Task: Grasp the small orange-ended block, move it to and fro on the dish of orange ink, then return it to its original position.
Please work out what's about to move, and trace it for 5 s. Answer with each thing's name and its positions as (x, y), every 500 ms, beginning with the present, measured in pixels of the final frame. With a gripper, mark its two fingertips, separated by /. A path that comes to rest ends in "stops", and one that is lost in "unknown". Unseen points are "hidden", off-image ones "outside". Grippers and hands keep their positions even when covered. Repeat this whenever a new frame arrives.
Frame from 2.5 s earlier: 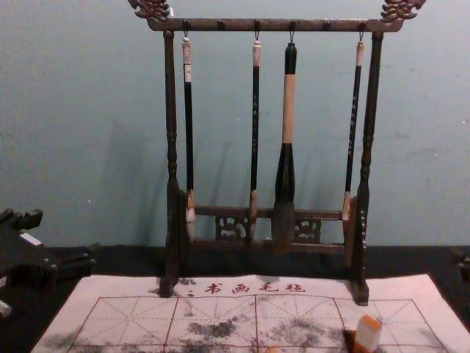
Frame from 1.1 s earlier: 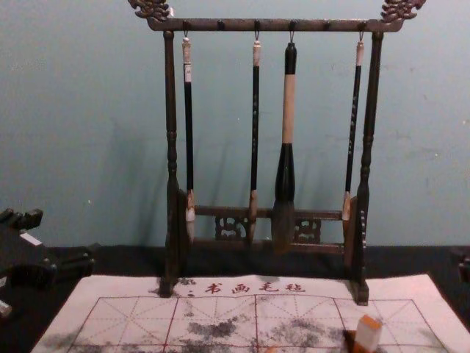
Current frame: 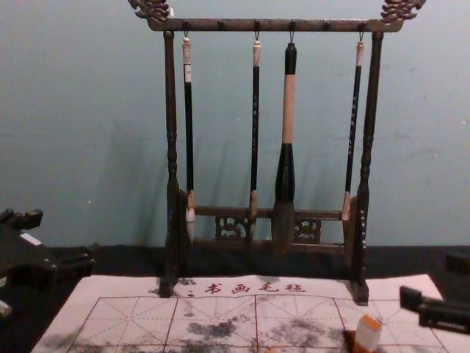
orange ink block with white-wrapped end: (364, 346) (364, 346) (364, 346) (364, 346) (364, 346) (365, 342) (367, 332) (369, 322) (331, 300) (293, 277) (266, 288)
right gripper: (403, 297)/(449, 263) (363, 330)/(408, 292) (343, 344)/(388, 305) (336, 347)/(380, 308) (338, 344)/(377, 309) (343, 335)/(374, 309) (349, 322)/(378, 305) (355, 309)/(382, 301) (319, 286)/(343, 277) (282, 264)/(305, 254) (254, 274)/(274, 263)

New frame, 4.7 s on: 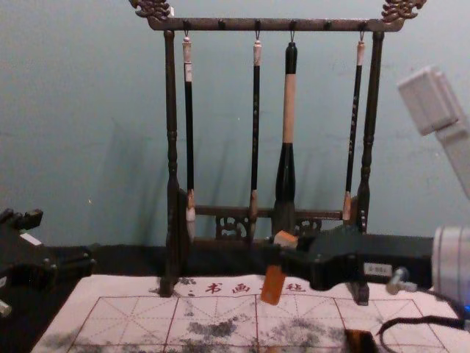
orange ink block with white-wrapped end: (278, 268) (259, 302) (251, 326) (261, 338) (263, 338) (270, 339) (272, 343) (269, 351) (251, 348) (257, 343) (269, 343)
right gripper: (267, 254)/(289, 244) (245, 288)/(264, 275) (236, 313)/(251, 299) (245, 328)/(259, 313) (246, 328)/(261, 313) (253, 329)/(268, 314) (254, 336)/(269, 320) (250, 346)/(265, 329) (234, 341)/(249, 325) (240, 334)/(255, 319) (252, 335)/(267, 319)

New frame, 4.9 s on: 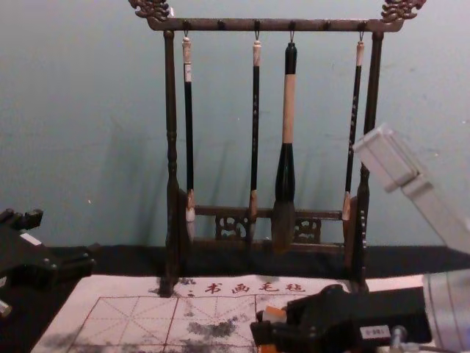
orange ink block with white-wrapped end: (270, 341) (265, 351) (248, 349) (258, 340) (276, 344) (275, 345) (265, 342) (256, 339) (264, 341) (275, 294) (330, 249)
right gripper: (254, 332)/(269, 317) (246, 346)/(261, 329) (229, 344)/(245, 328) (242, 329)/(256, 314) (259, 336)/(273, 320) (258, 337)/(273, 321) (248, 333)/(263, 317) (239, 329)/(253, 313) (248, 330)/(263, 315) (259, 280)/(278, 267) (315, 233)/(338, 223)

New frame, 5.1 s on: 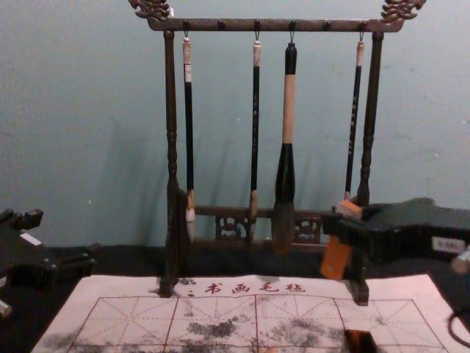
orange ink block with white-wrapped end: (341, 240) (375, 285) (375, 297) (376, 310) (373, 318) (369, 323) (366, 329) (364, 334) stops
right gripper: (326, 224)/(350, 214) (355, 267)/(383, 258) (358, 279)/(385, 270) (360, 291)/(386, 283) (358, 299)/(383, 291) (353, 306)/(378, 298) (350, 314)/(375, 305) (346, 322)/(371, 313) (340, 316)/(374, 303) (333, 302)/(380, 283) (362, 290)/(393, 268)

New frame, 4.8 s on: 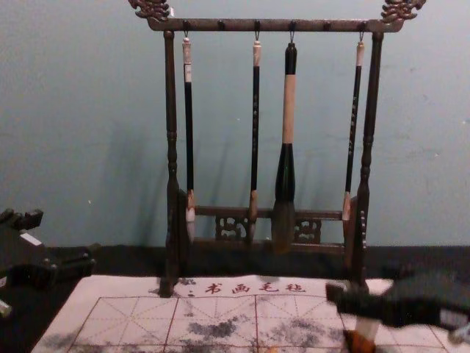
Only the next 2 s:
right gripper: (329, 293)/(383, 271) (411, 285)/(408, 264) (414, 322)/(410, 306) (413, 319)/(410, 303) (413, 318)/(410, 302)

